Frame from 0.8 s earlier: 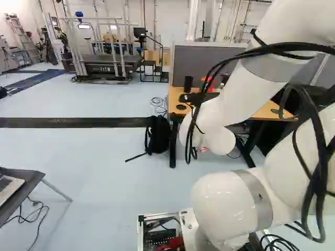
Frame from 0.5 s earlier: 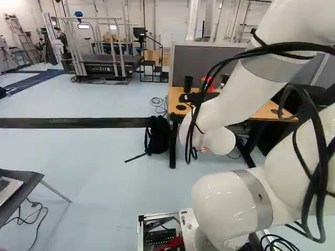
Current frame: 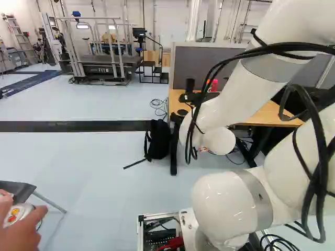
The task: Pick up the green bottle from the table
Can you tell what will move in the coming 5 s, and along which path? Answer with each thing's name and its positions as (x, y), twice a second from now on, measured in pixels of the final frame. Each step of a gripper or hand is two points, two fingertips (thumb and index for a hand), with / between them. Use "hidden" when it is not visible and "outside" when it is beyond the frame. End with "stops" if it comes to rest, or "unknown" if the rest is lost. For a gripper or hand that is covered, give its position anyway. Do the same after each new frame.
green bottle with orange cap: (208, 92) (211, 97) hidden (216, 108) stops
hand on the left: (4, 201)/(12, 195) (21, 149)/(44, 147) (50, 136)/(68, 137) (69, 121)/(85, 120) (77, 110)/(87, 109) (81, 107)/(87, 107) (82, 106)/(89, 106) (85, 107)/(91, 107) (87, 109)/(95, 110) (86, 111)/(96, 113) (84, 113)/(94, 115)
hand on the right: (9, 198)/(47, 209) (41, 149)/(70, 160) (54, 139)/(89, 150) (68, 126)/(101, 138) (76, 116)/(104, 128) (78, 112)/(105, 125) (80, 111)/(107, 124) (83, 111)/(108, 125) (85, 114)/(109, 128) (87, 116)/(108, 130) (85, 116)/(106, 134)
robot's right gripper: (171, 112)/(194, 111) (171, 112)/(194, 111) (171, 112)/(194, 111) (172, 110)/(194, 109) (175, 105)/(197, 106) (185, 101)/(205, 107) (199, 103)/(218, 113) (200, 104)/(220, 111) (202, 101)/(221, 108) (207, 100)/(224, 107) (211, 102)/(220, 106)

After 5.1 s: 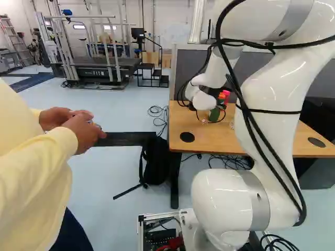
green bottle with orange cap: (217, 108) (219, 104) (222, 101) (223, 103) (222, 105) (220, 107) hidden hidden hidden hidden (186, 118)
hand on the left: (84, 113)/(93, 116) (78, 110)/(88, 111) (74, 110)/(84, 110) (73, 109)/(84, 109) (74, 108)/(86, 110) (72, 111)/(83, 113) (69, 117)/(82, 120) (67, 121)/(80, 124) (65, 121)/(78, 124) (63, 120)/(77, 122) (61, 118)/(76, 120)
hand on the right: (85, 116)/(106, 135) (86, 115)/(102, 133) (83, 114)/(100, 132) (83, 114)/(100, 130) (86, 115)/(101, 128) (83, 119)/(99, 132) (78, 124)/(96, 136) (75, 128)/(94, 139) (73, 128)/(92, 139) (72, 125)/(91, 137) (71, 123)/(90, 135)
robot's right gripper: (212, 101)/(220, 105) (213, 96)/(222, 100) (216, 93)/(225, 98) (217, 95)/(227, 100) (216, 96)/(227, 101) (213, 96)/(224, 101) (207, 98)/(217, 101) (196, 101)/(207, 103) (186, 105)/(197, 106) (179, 109)/(190, 109) (177, 111)/(187, 111)

